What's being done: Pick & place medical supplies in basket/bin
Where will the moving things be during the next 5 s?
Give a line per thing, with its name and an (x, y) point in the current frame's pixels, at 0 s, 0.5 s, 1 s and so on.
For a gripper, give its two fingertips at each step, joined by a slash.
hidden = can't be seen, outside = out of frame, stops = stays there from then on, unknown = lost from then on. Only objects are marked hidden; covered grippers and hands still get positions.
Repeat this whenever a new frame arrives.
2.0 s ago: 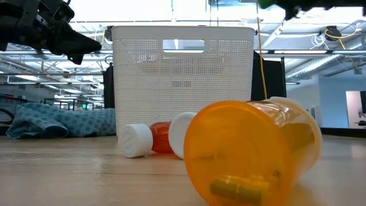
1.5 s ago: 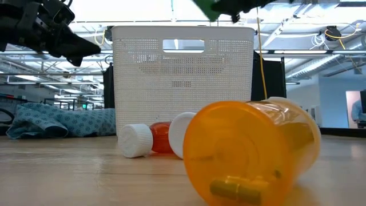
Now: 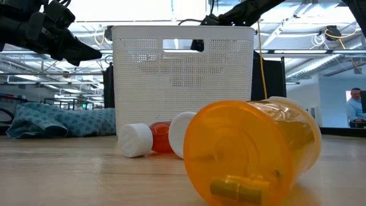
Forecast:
right gripper: (184, 89)/(186, 89) (190, 100)/(191, 98) (196, 111)/(196, 108) (202, 101)/(200, 97) (198, 46)/(195, 46) outside (261, 4)/(264, 6) (263, 36)/(266, 38) (266, 44)/(268, 46) stops

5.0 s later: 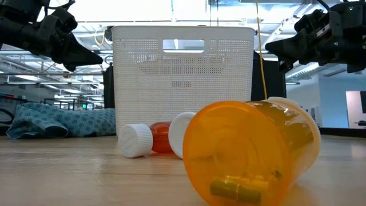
left gripper: (102, 61)/(100, 62) (102, 61)/(100, 62) (102, 55)/(100, 57) (100, 12)/(97, 14) (114, 0)/(111, 0) outside (200, 9)/(204, 0) (228, 20)/(242, 0) (213, 60)/(252, 0) (196, 110)/(261, 13) (175, 114)/(213, 61)
right gripper: (265, 46)/(267, 48) (272, 26)/(274, 29) (273, 41)/(276, 42) (267, 47)/(269, 49) (266, 46)/(269, 47) (271, 38)/(273, 40) (271, 35)/(273, 37) (271, 31)/(273, 33) (271, 30)/(273, 32) (269, 32)/(271, 34) (267, 34)/(269, 36)

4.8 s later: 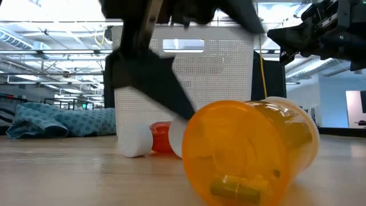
red medicine bottle with white cap: (157, 138) (157, 138) (157, 138) (156, 138) (156, 138) (138, 124) hidden hidden (95, 7) (109, 1) (180, 29)
white pill bottle: (199, 134) (199, 134) (199, 134) (199, 134) (199, 134) (202, 134) (194, 134) (187, 133) (184, 133) (188, 133) (193, 133)
left gripper: (191, 118)/(260, 32) (151, 108)/(142, 105) (153, 118)/(130, 127) (146, 152)/(126, 150) (151, 153)/(134, 148) (118, 138)/(114, 134) outside outside (99, 21)/(97, 23) (114, 0)/(111, 0) (168, 39)/(166, 41)

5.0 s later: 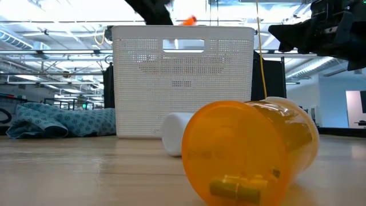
left gripper: (168, 39)/(166, 41) (173, 73)/(171, 73) (174, 100)/(172, 100) (168, 119)/(166, 117) (162, 125)/(161, 121) (164, 89)/(162, 89) (133, 45)/(134, 36) (108, 26)/(106, 25) (98, 31)/(95, 33) (100, 47)/(97, 49) (101, 51)/(98, 52)
right gripper: (268, 29)/(271, 30) (267, 34)/(270, 35) (267, 36)/(269, 38) (267, 36)/(269, 37) (267, 35)/(269, 37) (268, 34)/(270, 36) (268, 32)/(270, 34) (268, 30)/(270, 31) (268, 31)/(270, 32) (262, 30)/(264, 32) (233, 6)/(238, 6)

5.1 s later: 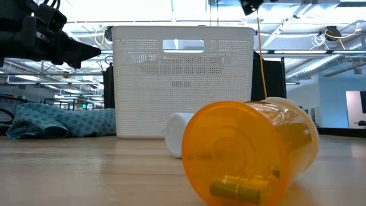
white pill bottle: (196, 134) (196, 134) (196, 134) (196, 134) (195, 130) (195, 123) hidden hidden (292, 3) (284, 4) hidden
left gripper: (101, 51)/(98, 52) (100, 52)/(98, 53) (100, 54)/(98, 55) (100, 54)/(98, 55) (100, 54)/(98, 55) (100, 55)/(98, 56) (100, 56)/(97, 57) (100, 57)/(97, 58) (100, 58)/(98, 59) (103, 61)/(101, 62) (103, 61)/(101, 62)
right gripper: (226, 0)/(232, 0) (220, 42)/(214, 42) (213, 85)/(197, 84) (225, 122)/(191, 118) (241, 147)/(212, 140) (240, 118)/(226, 114) (256, 59)/(251, 57) (273, 0)/(277, 0) (295, 4)/(280, 10) (285, 11)/(273, 18) outside

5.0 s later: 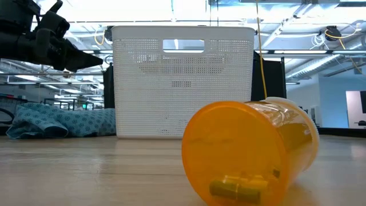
right gripper: outside (193, 7)/(195, 11) (173, 77)/(176, 77) (174, 99)/(176, 97) (177, 110)/(179, 108) (175, 110)/(177, 108) (174, 115)/(176, 112) (181, 125)/(183, 121) (182, 101)/(185, 97) (192, 14)/(197, 14) (236, 17)/(240, 18)

